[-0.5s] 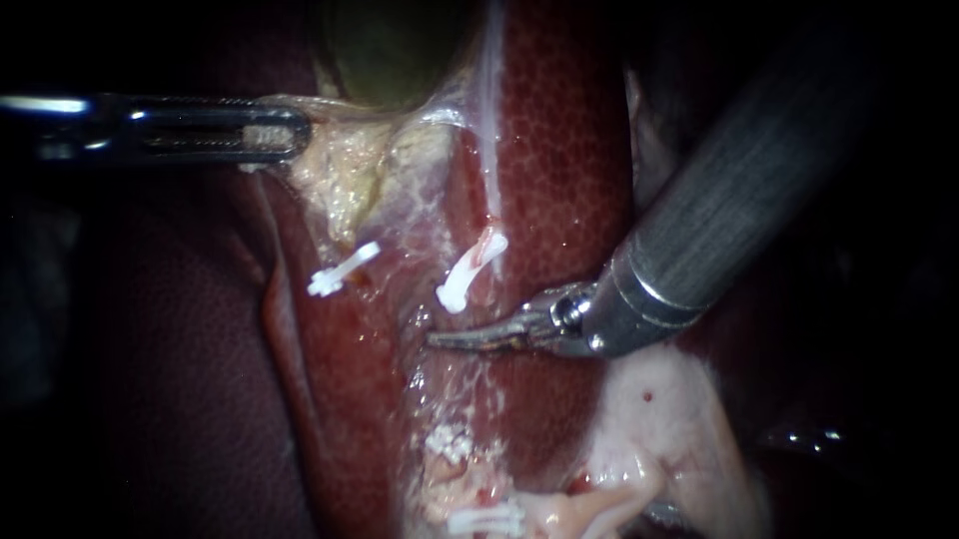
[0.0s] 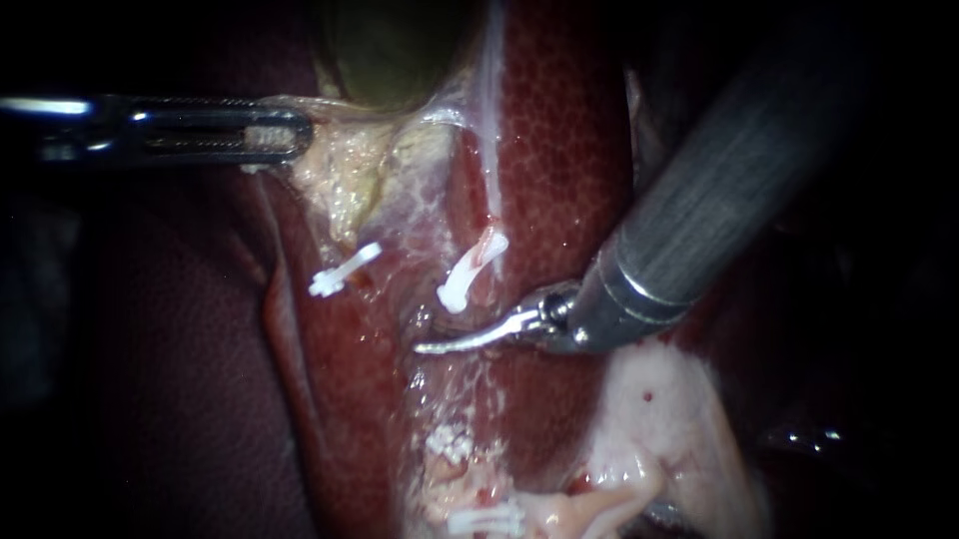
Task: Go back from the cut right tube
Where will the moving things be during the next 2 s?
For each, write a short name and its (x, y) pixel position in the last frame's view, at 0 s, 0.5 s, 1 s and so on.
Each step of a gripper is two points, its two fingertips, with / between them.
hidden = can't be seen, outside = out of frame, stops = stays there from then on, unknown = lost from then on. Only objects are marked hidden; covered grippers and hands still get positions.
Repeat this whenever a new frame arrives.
green gallbladder with clipped tube: (384, 102) (384, 102) (384, 102) (393, 106) (403, 111)
left gripper: (312, 135)/(307, 123) (312, 136)/(307, 124) (312, 138)/(307, 126) (341, 159)/(336, 144) (370, 180)/(364, 163)
right gripper: (414, 349)/(418, 343) (430, 356)/(435, 352) (526, 380)/(518, 323) (560, 351)/(553, 286) (595, 322)/(587, 249)

